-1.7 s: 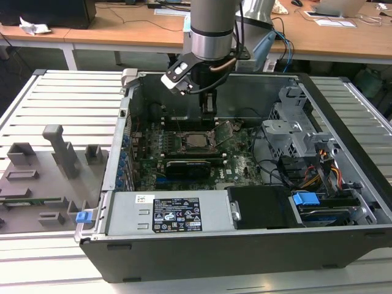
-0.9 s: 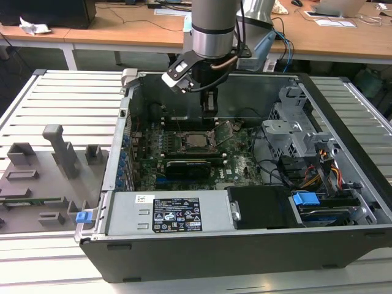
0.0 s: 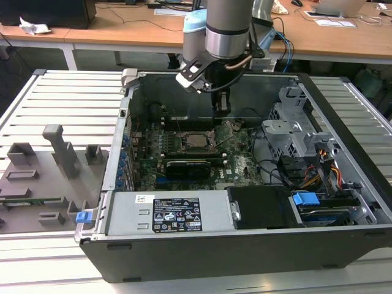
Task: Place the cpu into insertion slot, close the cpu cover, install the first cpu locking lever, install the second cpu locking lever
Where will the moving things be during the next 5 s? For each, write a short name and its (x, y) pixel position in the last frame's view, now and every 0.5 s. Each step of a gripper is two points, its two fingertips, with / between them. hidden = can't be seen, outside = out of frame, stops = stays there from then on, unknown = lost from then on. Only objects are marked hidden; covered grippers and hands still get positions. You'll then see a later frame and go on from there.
gripper: (217, 125)/(217, 125) (221, 125)/(221, 125) (225, 125)/(225, 125) (226, 125)/(226, 125) (226, 125)/(226, 125) (227, 125)/(227, 125) (230, 125)/(229, 125) (230, 125)/(230, 125) (231, 125)/(231, 125) (234, 125)/(234, 125) (238, 126)/(237, 125)

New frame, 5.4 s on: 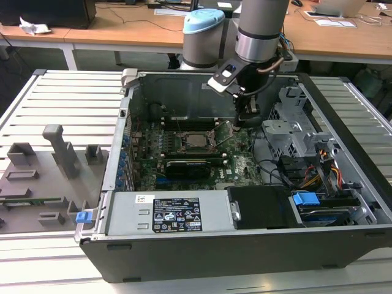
gripper: (239, 126)/(239, 126) (239, 128)/(239, 128) (238, 130)/(238, 130) (236, 130)/(236, 130) (234, 130)/(234, 130) (233, 130)/(233, 130) (230, 131)/(230, 131) stops

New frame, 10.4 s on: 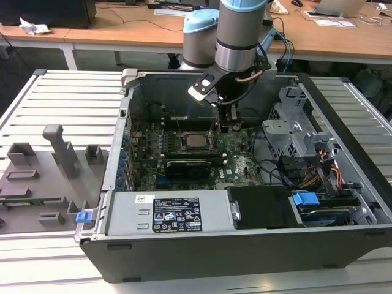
metal CPU socket cover: (213, 131) (213, 131) (213, 131) (212, 131) (212, 131) (212, 131) (211, 131) (210, 131) (202, 137) (197, 141) (197, 141)
gripper: (223, 132)/(223, 132) (223, 132)/(223, 132) (222, 132)/(222, 132) (222, 132)/(222, 132) (221, 132)/(221, 132) (221, 133)/(221, 132) (219, 133)/(219, 132) (219, 133)/(219, 133) (217, 133)/(217, 133) (216, 134)/(216, 134) (214, 135)/(214, 135)

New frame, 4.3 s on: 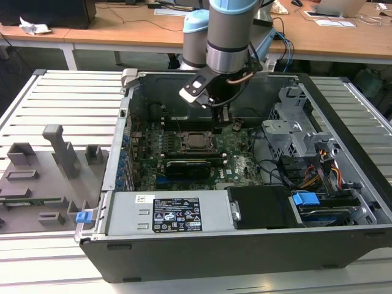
gripper: (216, 134)/(216, 133) (215, 134)/(215, 134) (211, 135)/(211, 135) (210, 135)/(210, 135) (206, 135)/(206, 135) (204, 135)/(204, 135) (202, 135)/(202, 135) stops

